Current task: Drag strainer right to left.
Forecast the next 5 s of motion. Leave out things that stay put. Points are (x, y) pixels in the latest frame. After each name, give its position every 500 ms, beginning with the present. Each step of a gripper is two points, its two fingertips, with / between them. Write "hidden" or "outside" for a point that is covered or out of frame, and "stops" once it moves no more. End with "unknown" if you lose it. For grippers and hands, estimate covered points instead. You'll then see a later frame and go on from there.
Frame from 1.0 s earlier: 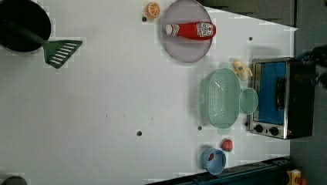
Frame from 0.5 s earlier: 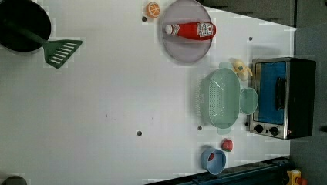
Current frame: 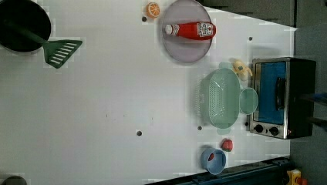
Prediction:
green oval strainer: (219, 98) (219, 98) (219, 98) (219, 98) (217, 100) (209, 102) (191, 100) (181, 99) (170, 102) (162, 96) (148, 98)
black robot gripper: (298, 97)/(306, 119) (236, 99)/(243, 121) (220, 84)/(222, 105) (210, 93)/(210, 114) (208, 89)/(209, 111) (197, 92)/(198, 114) (176, 89)/(178, 113) (167, 89)/(170, 114) (152, 90)/(155, 113) (147, 86)/(149, 109) (131, 86)/(134, 112)

